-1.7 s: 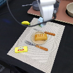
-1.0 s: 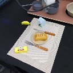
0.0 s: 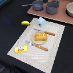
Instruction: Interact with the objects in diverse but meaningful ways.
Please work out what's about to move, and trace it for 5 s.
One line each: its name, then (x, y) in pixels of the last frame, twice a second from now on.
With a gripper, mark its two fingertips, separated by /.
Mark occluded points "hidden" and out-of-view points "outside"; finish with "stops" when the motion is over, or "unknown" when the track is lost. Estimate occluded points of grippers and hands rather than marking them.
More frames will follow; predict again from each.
gripper: outside outside outside (36, 2)/outside (35, 4)/outside (35, 6)/(39, 1) (35, 7)/(39, 3) (34, 9)/(38, 4) (34, 10)/(38, 5) (35, 8)/(39, 4) (35, 8)/(39, 4)

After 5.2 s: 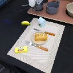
gray frying pan: (37, 5) (37, 5) (37, 5) (37, 5) (37, 5) (37, 5) (38, 6) (38, 5) (35, 2) (32, 2) (30, 5)
gripper: (35, 8)/(39, 4) (35, 9)/(39, 5) (35, 9)/(39, 5) (35, 9)/(39, 5) (35, 9)/(38, 5) (36, 7)/(37, 6) (37, 7)/(37, 7) (37, 6)/(37, 6) (34, 2)/(34, 2) (32, 2)/(32, 2) (30, 5)/(30, 5)

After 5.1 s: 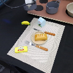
gray frying pan: (29, 5) (26, 9) (22, 15) (20, 20) (19, 25) (18, 29) (18, 31) (18, 31) stops
gripper: (30, 6)/(30, 6) (27, 10)/(27, 10) (22, 16)/(22, 16) (18, 25)/(18, 25) (19, 29)/(19, 29) (19, 31)/(19, 31) (18, 35)/(18, 34) (18, 37)/(18, 31) (20, 32)/(20, 25) (28, 28)/(27, 20) (35, 22)/(33, 15)

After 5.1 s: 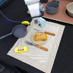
gripper: (36, 21)/(34, 14) (42, 15)/(39, 10) (45, 13)/(41, 8) (48, 12)/(44, 7) (50, 10)/(45, 6) (51, 8)/(47, 3) (50, 8)/(48, 2) (49, 6)/outside (49, 0)/outside outside outside

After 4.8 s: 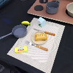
gray two-handled pot: (53, 7) (53, 7) (53, 7) (53, 7) (53, 7) (53, 7) (53, 7) (53, 7) (53, 7) (52, 8) (51, 8)
gripper: outside outside (43, 1)/outside (43, 2)/(51, 2) (42, 3)/(50, 3) (42, 3)/(50, 4) (41, 4)/(49, 6) (41, 6)/(49, 7) (41, 6)/(49, 8) (43, 6)/(48, 7) (46, 6)/(46, 6)

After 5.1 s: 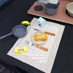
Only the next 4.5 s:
gray two-handled pot: (51, 8) (51, 7) (51, 5) (51, 4) (47, 3) (40, 2) (40, 1) (39, 1) (39, 2) (39, 2)
gripper: (46, 6)/(46, 6) (47, 6)/(47, 6) (47, 3)/(47, 3) (45, 3)/(45, 3) (41, 3)/(41, 3) (35, 1)/(35, 1) (34, 1)/(34, 1) (34, 1)/(34, 1) (34, 2)/(34, 2) (34, 3)/(34, 3)

